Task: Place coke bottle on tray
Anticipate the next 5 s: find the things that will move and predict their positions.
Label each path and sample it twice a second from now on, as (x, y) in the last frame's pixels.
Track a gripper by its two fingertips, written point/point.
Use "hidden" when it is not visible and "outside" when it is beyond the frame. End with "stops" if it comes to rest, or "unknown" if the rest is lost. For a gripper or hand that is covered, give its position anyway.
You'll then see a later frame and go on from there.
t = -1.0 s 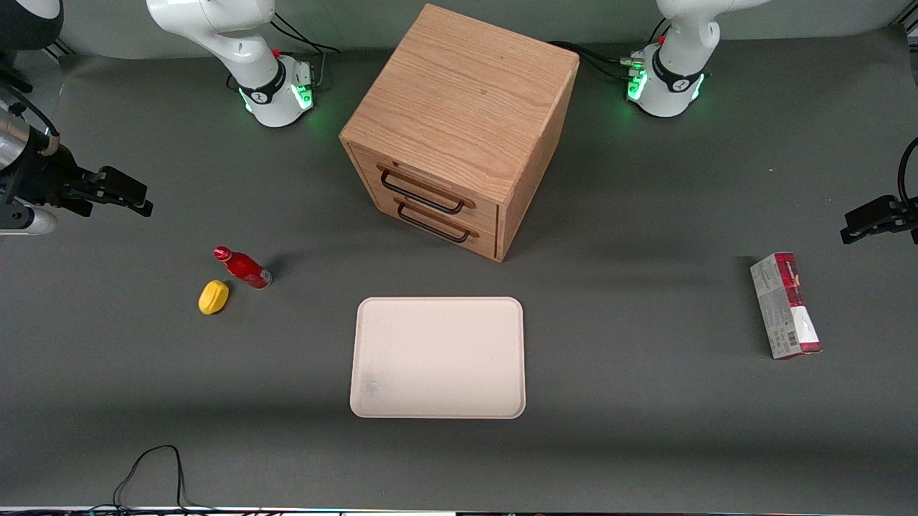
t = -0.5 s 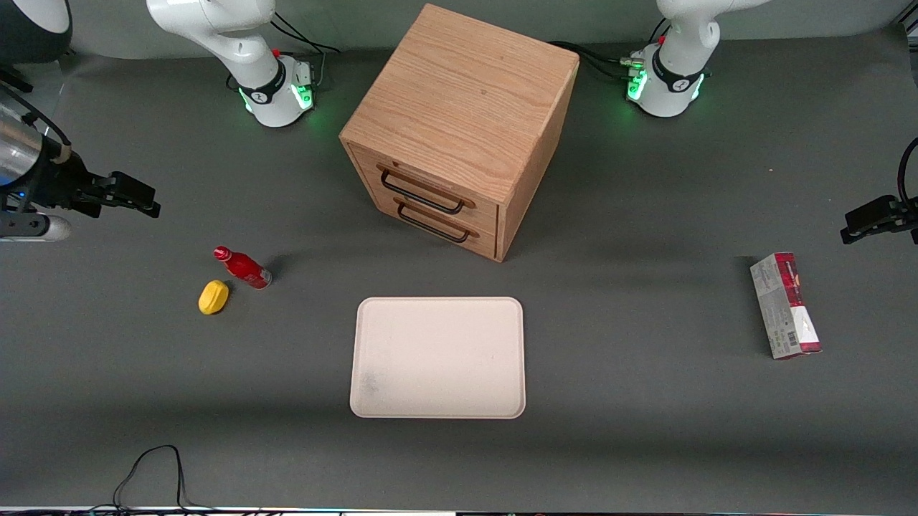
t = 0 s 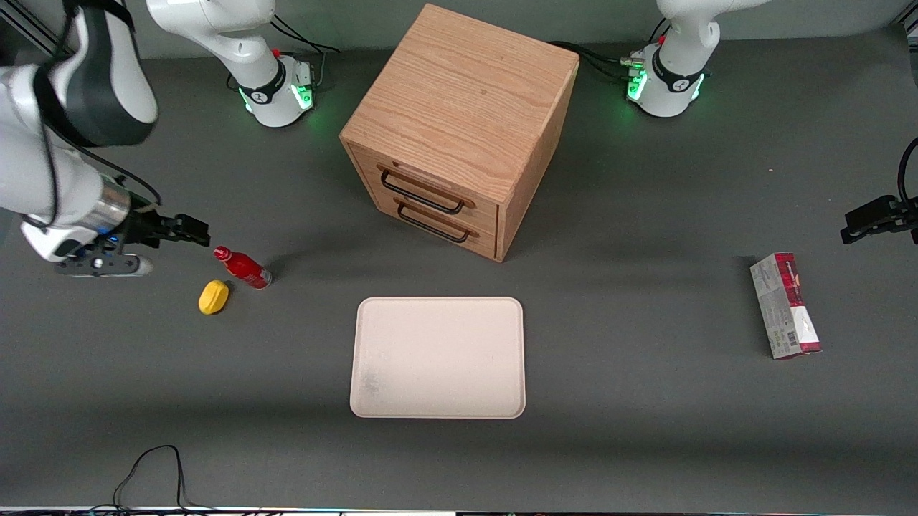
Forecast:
red coke bottle: (244, 268) (244, 268) (244, 268) (243, 268) (240, 266) (237, 265) (255, 272) (341, 331) (369, 368) stops
gripper: (162, 244)/(208, 243) (207, 259)/(246, 258) (212, 257)/(249, 255) (225, 259)/(239, 259) (208, 264)/(222, 264) (149, 244)/(166, 244) (225, 259)/(245, 258) (328, 324)/(345, 325) (353, 361)/(368, 361) (351, 367)/(371, 367) (335, 370)/(379, 371)

